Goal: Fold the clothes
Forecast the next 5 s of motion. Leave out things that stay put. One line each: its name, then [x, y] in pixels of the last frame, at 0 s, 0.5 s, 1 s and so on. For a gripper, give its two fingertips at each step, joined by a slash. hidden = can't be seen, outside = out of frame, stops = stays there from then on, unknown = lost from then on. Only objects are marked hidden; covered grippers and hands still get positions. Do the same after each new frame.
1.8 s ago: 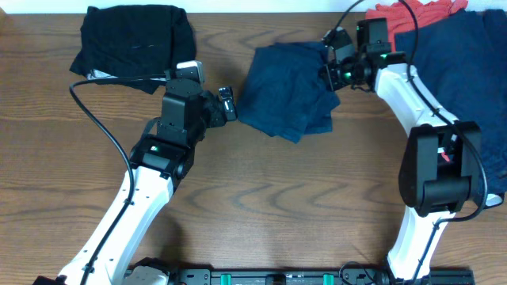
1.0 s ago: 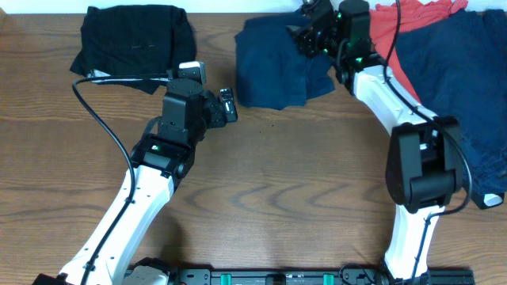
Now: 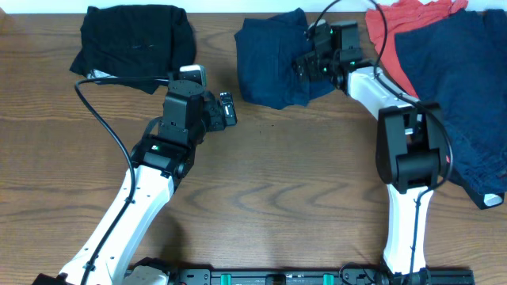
folded navy blue garment: [280, 61] [278, 66] [273, 77] [268, 88] [265, 95] [263, 94] [263, 93] [262, 92] [258, 91] [250, 92] [247, 92]
robot's left gripper: [190, 99]/[229, 95] [190, 102]/[229, 99] [189, 104]/[229, 102] [202, 102]/[241, 103] [270, 90]/[305, 101] [290, 93]/[322, 107] [283, 97]/[312, 113] [294, 98]/[308, 107] [300, 105]/[301, 105] [271, 97]/[272, 97] [246, 65]/[246, 65]
robot's right gripper: [294, 65]/[322, 53] [290, 83]/[316, 73] [272, 115]/[299, 103] [306, 54]/[342, 46] [356, 49]/[393, 51] stops

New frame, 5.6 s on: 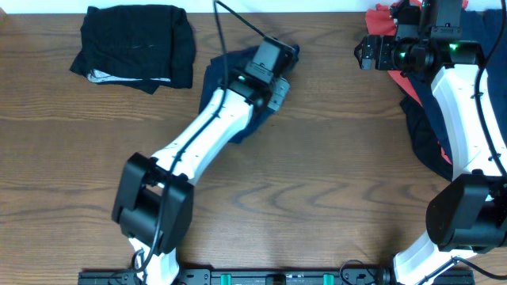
folded navy blue garment: [244, 92] [257, 101] [259, 101] [262, 101] [265, 102] [265, 106] stops
robot's left gripper: [269, 83]/[270, 83] [288, 102]/[307, 116] [262, 103]/[291, 121] [270, 100]/[299, 117] [273, 103]/[302, 121] [282, 111]/[309, 134] [284, 118]/[309, 142] [295, 135]/[318, 161] [294, 128]/[317, 154] [280, 112]/[304, 138] [275, 109]/[298, 135]

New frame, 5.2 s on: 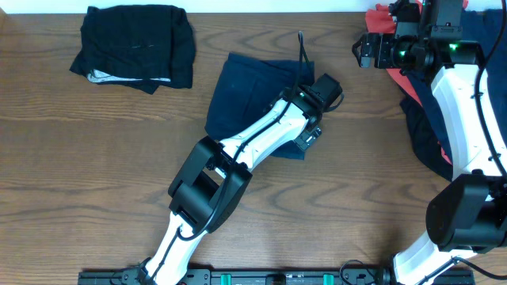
folded navy blue garment: [261, 105] [261, 105] [261, 104] [260, 103] [253, 102] [248, 103] [248, 103] [252, 104] [258, 107] [270, 113] [274, 116]
robot's left gripper: [277, 110]/[301, 136] [280, 116]/[304, 141] [283, 116]/[303, 136] [292, 123]/[297, 128] [277, 126]/[279, 128] [254, 112]/[275, 134] [252, 90]/[279, 110] [265, 99]/[293, 117] [270, 106]/[299, 123] [283, 114]/[295, 121] [283, 118]/[296, 125]

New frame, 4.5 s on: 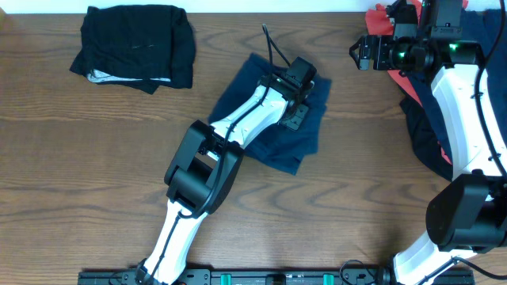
folded navy blue garment: [270, 113] [274, 116] [269, 123] [268, 123] [266, 122] [263, 120] [262, 119] [249, 114] [237, 110] stops
robot's left gripper: [283, 114]/[295, 121] [283, 118]/[296, 125] [278, 119]/[305, 140] [295, 126]/[316, 155] [282, 119]/[304, 146] [283, 123]/[305, 149] [292, 132]/[300, 139] [276, 121]/[277, 121] [266, 120]/[266, 121] [258, 114]/[264, 119] [267, 117]/[274, 125]

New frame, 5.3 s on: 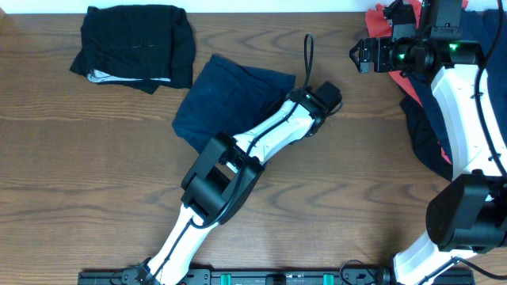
folded navy blue garment: [234, 108] [234, 110] [234, 110] [234, 110] [237, 110] [238, 111] [240, 111] [241, 111] [241, 111] [245, 111] [253, 111]
robot's left gripper: [267, 115]/[274, 123] [254, 107]/[263, 116] [252, 109]/[265, 120] [246, 109]/[259, 119] [253, 114]/[254, 114] [254, 113]/[255, 113] [257, 112]/[258, 112] [258, 112]/[258, 112] [260, 97]/[261, 98] [268, 98]/[268, 98] [288, 100]/[288, 100]
robot's right gripper: [351, 53]/[387, 49] [351, 53]/[387, 49] [351, 53]/[387, 49] [351, 53]/[387, 49] [333, 57]/[356, 57] [331, 71]/[331, 71] [294, 98]/[294, 98] [285, 103]/[285, 103] [284, 107]/[284, 107] stops

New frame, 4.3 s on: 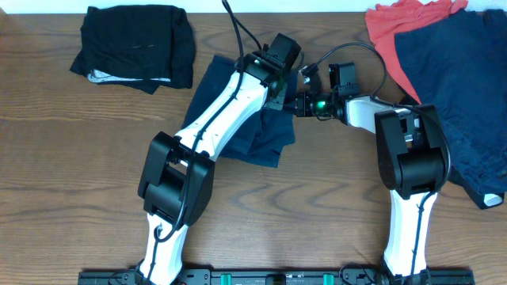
folded navy blue garment: [242, 111] [250, 111] [259, 111] [266, 111] [267, 111] [267, 111] [267, 111] [267, 109] [261, 104] [233, 97] [217, 92]
robot's left gripper: [261, 95]/[262, 95] [280, 102]/[280, 102] [291, 98]/[292, 99] [294, 99]/[295, 99] [284, 98]/[309, 105] [294, 98]/[320, 106] [294, 92]/[319, 102] [291, 91]/[314, 100] [292, 91]/[293, 92] [242, 79]/[243, 80] [192, 36]/[193, 36]
robot's right gripper: [284, 107]/[284, 107] [284, 107]/[284, 107] [285, 106]/[285, 106] [316, 85]/[316, 85] [326, 72]/[335, 75] [347, 66]/[362, 72] [365, 68]/[382, 75] stops

